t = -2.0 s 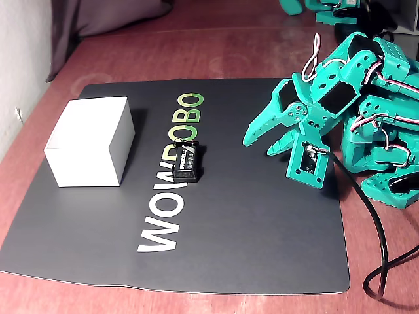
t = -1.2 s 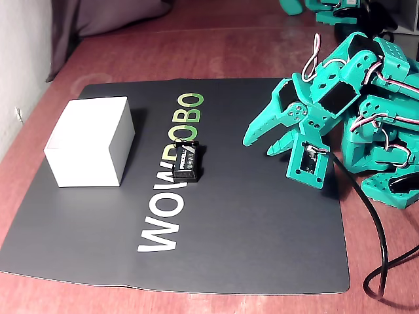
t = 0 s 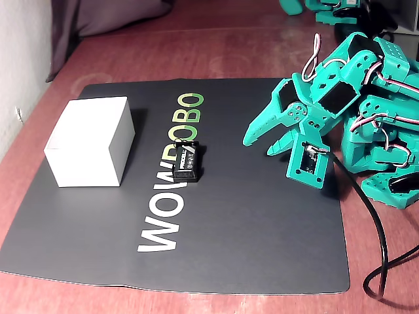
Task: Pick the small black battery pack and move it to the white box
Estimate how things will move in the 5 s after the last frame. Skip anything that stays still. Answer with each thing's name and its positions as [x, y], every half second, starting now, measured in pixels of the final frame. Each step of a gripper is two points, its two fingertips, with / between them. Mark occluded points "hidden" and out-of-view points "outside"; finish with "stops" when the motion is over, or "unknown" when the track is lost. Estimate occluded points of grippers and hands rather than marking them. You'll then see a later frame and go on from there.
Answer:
gripper: [259, 155]/[257, 143] [259, 155]/[257, 143] [259, 155]/[257, 143] [259, 155]/[257, 143] [257, 154]/[256, 142] [260, 152]/[259, 139] [240, 136]/[239, 124] [219, 146]/[219, 130] [195, 149]/[201, 132] [186, 155]/[191, 138] [192, 165]/[194, 147]

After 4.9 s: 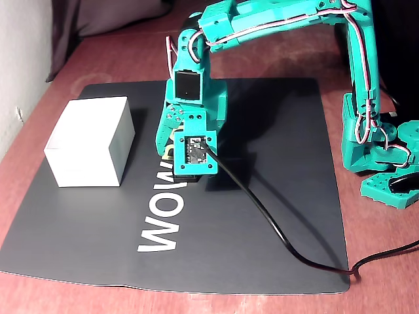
small black battery pack: [186, 162] [185, 162] [179, 162] [181, 162] hidden hidden hidden hidden hidden [124, 85] [87, 56]
gripper: [190, 163]/[192, 145] [197, 171]/[199, 153] [188, 170]/[190, 152] [192, 175]/[194, 157] [194, 176]/[195, 165] [194, 176]/[195, 165] [193, 175]/[194, 164] [198, 173]/[198, 162] [183, 154]/[185, 144] [124, 93]/[126, 83] [82, 63]/[87, 53]

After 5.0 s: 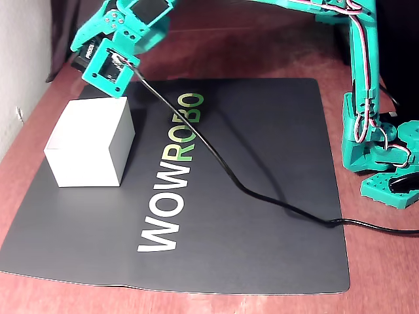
small black battery pack: [87, 56] [64, 53] [77, 82] [90, 97] [91, 102] [91, 117] [95, 123] [84, 143] [81, 148] stops
gripper: [82, 63]/[87, 53] [59, 59]/[63, 48] [73, 91]/[76, 80] [88, 106]/[90, 96] [91, 112]/[93, 101] [88, 130]/[87, 118] [95, 135]/[94, 123] [93, 130]/[92, 116] [92, 117]/[95, 104] [126, 96]/[132, 84] [192, 104]/[197, 93]

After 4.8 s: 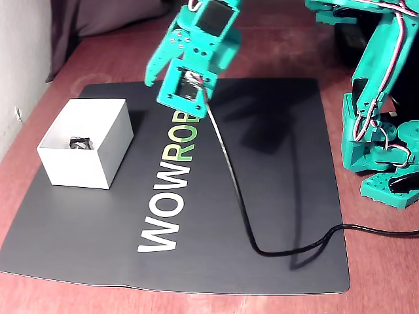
gripper: [167, 99]/[171, 87] [218, 113]/[222, 101] [245, 122]/[246, 109] [258, 129]/[259, 116] [259, 141]/[260, 130] [258, 142]/[258, 142] [255, 146]/[255, 145] [257, 150]/[257, 150] stops

